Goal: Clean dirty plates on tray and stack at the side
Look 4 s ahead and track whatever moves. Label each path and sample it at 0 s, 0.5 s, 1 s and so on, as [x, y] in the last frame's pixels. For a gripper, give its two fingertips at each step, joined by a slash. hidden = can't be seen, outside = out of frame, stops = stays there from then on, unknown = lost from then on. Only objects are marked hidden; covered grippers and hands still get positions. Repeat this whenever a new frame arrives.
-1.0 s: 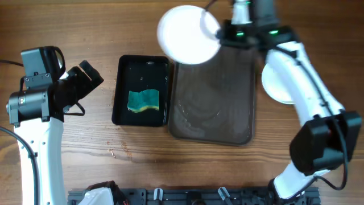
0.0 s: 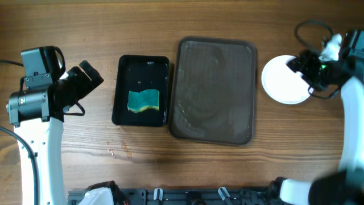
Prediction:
robot's left gripper: [72, 94]/[97, 74] [72, 94]/[97, 74] [72, 94]/[97, 74] [72, 94]/[97, 74] [72, 94]/[98, 74] [80, 107]/[111, 102] [100, 109]/[127, 108] stops
robot's right gripper: [286, 62]/[300, 74] [241, 75]/[262, 84] [246, 109]/[276, 97] [246, 111]/[275, 102] stops

